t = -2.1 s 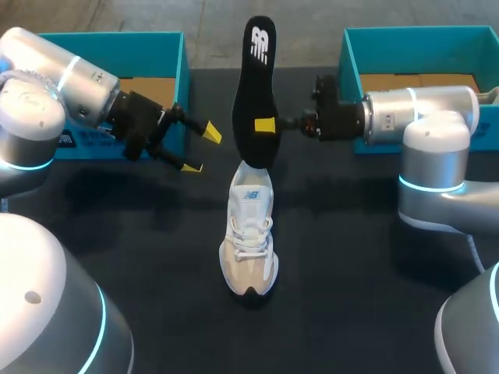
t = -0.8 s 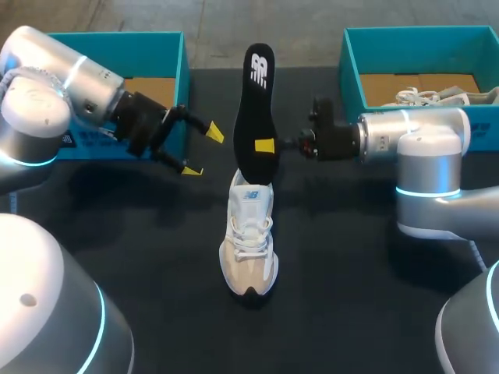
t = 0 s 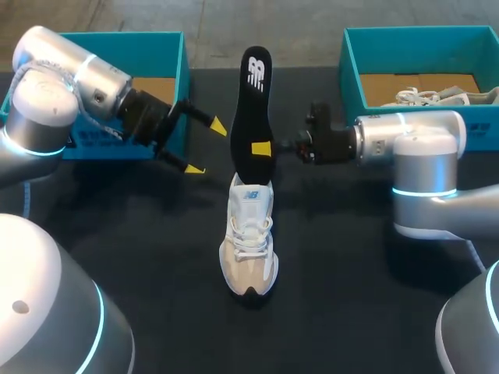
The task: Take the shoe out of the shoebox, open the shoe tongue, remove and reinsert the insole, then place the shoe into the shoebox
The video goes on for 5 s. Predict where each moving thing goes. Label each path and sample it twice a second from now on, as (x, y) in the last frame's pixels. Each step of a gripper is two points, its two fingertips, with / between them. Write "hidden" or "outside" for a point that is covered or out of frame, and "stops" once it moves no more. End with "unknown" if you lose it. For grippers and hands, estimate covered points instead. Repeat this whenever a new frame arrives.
black insole: (253, 121) (248, 129) (248, 136) (249, 140) (249, 144) (250, 149) (250, 152) (250, 156) (250, 159) (249, 159) (248, 165)
robot's right gripper: (252, 148)/(252, 148) (246, 156)/(246, 155) (246, 163)/(247, 162) (248, 168)/(248, 167) (247, 173)/(247, 172) (249, 177)/(250, 176) (249, 183)/(249, 183) (248, 188)/(248, 188) (249, 187)/(249, 185) (249, 179)/(249, 177) (248, 173)/(248, 172)

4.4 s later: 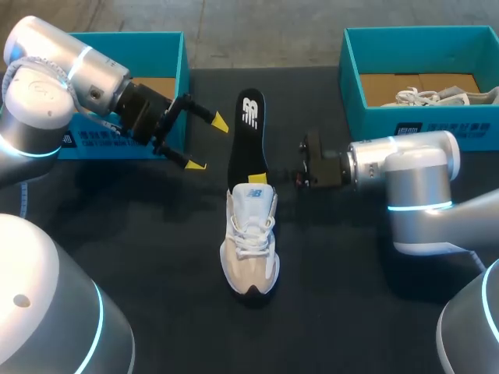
black insole: (249, 157) (248, 164) (248, 170) (247, 174) (248, 174) (248, 175) (250, 184) (250, 188) (250, 192) (250, 200) (250, 208)
robot's right gripper: (249, 182)/(249, 179) (248, 172)/(248, 171) (249, 182)/(249, 182) (247, 192)/(247, 192) (245, 181)/(246, 178) (244, 178)/(245, 177) (246, 190)/(246, 190) (245, 192)/(245, 190) (246, 178)/(247, 177) (245, 191)/(245, 191) (243, 194)/(244, 192)

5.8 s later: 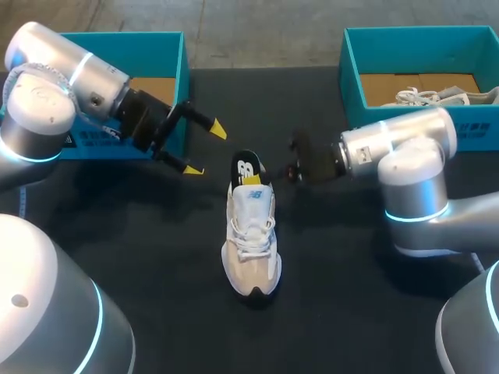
black insole: (249, 211) (249, 222) (250, 222) (250, 222) (250, 228) stops
robot's left gripper: (224, 138)/(203, 170) (223, 140)/(202, 172) (221, 141)/(201, 172) (220, 141)/(199, 173) (221, 142)/(200, 174) (220, 144)/(199, 176) (219, 145)/(199, 176) (218, 146)/(198, 178) (216, 142)/(196, 174) (211, 144)/(191, 176) (209, 143)/(188, 175)
robot's right gripper: (244, 184)/(245, 184) (245, 198)/(246, 198) (243, 193)/(245, 191) (244, 180)/(246, 179) (243, 189)/(243, 188) (241, 191)/(243, 190) (239, 180)/(242, 178) (238, 166)/(240, 162) (248, 158)/(248, 158) (256, 145)/(256, 145) (257, 136)/(257, 136)

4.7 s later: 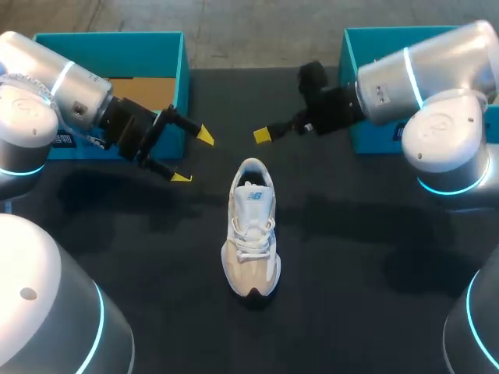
robot's left gripper: (211, 144)/(191, 176) (205, 138)/(184, 170) (191, 128)/(170, 160) (186, 123)/(164, 156) (157, 105)/(132, 137) (132, 92)/(106, 125) (108, 85)/(83, 120) (105, 85)/(79, 120) (115, 83)/(88, 118) stops
robot's right gripper: (256, 138)/(256, 138) (256, 136)/(256, 136) (264, 141)/(264, 141) (267, 152)/(267, 152) (262, 161)/(262, 161) (256, 163)/(256, 163) (253, 170)/(253, 170) (251, 188)/(251, 188) (253, 199)/(253, 199) (258, 208)/(258, 208) (253, 196)/(253, 196)

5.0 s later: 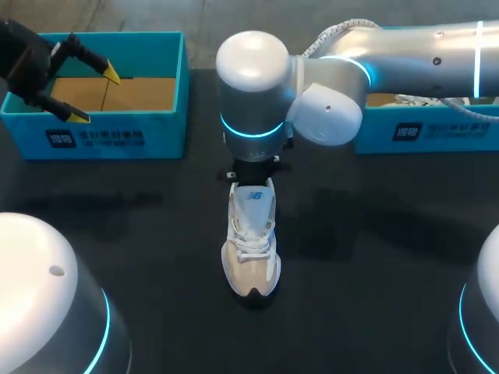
robot's right gripper: (253, 196)/(253, 196) (252, 200)/(252, 200) (250, 190)/(250, 190) (252, 196)/(252, 196) (255, 195)/(255, 195) (253, 199)/(253, 199) (247, 205)/(247, 205) (237, 205)/(267, 205) (236, 205)/(277, 205) (234, 194)/(277, 194) (226, 181)/(273, 181)

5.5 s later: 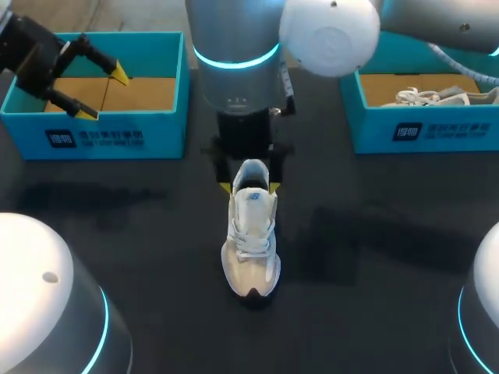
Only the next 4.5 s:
robot's left gripper: (126, 84)/(99, 116) (125, 81)/(97, 112) (122, 82)/(94, 113) (118, 86)/(90, 118) (118, 87)/(90, 119) (117, 87)/(89, 119) (116, 88)/(89, 122) (124, 90)/(96, 123) stops
robot's right gripper: (233, 191)/(268, 191) (247, 208)/(259, 208) (247, 208)/(257, 208) (245, 214)/(255, 214) (247, 209)/(261, 208) (236, 198)/(253, 195) (229, 177)/(246, 166) (223, 186)/(250, 156) (237, 177)/(254, 143) (246, 174)/(257, 140)

